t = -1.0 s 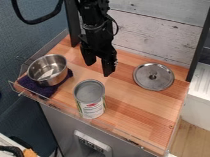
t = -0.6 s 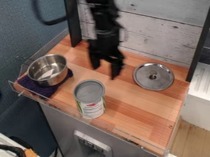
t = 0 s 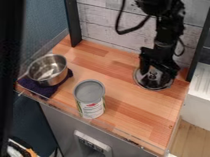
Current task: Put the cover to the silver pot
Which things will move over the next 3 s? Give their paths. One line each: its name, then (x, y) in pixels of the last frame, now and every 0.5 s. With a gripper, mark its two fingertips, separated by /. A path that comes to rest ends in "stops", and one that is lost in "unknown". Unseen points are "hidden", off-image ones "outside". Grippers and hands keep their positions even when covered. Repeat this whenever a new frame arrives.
round silver pot lid: (154, 76) (155, 73) (151, 69) (139, 63) (99, 51) (67, 54) (47, 63)
black robot gripper: (143, 74)/(162, 85) (149, 75)/(163, 82) (145, 71)/(155, 75) (134, 66)/(140, 68) (94, 53)/(100, 54) (62, 56)/(68, 58) (42, 65)/(48, 66)

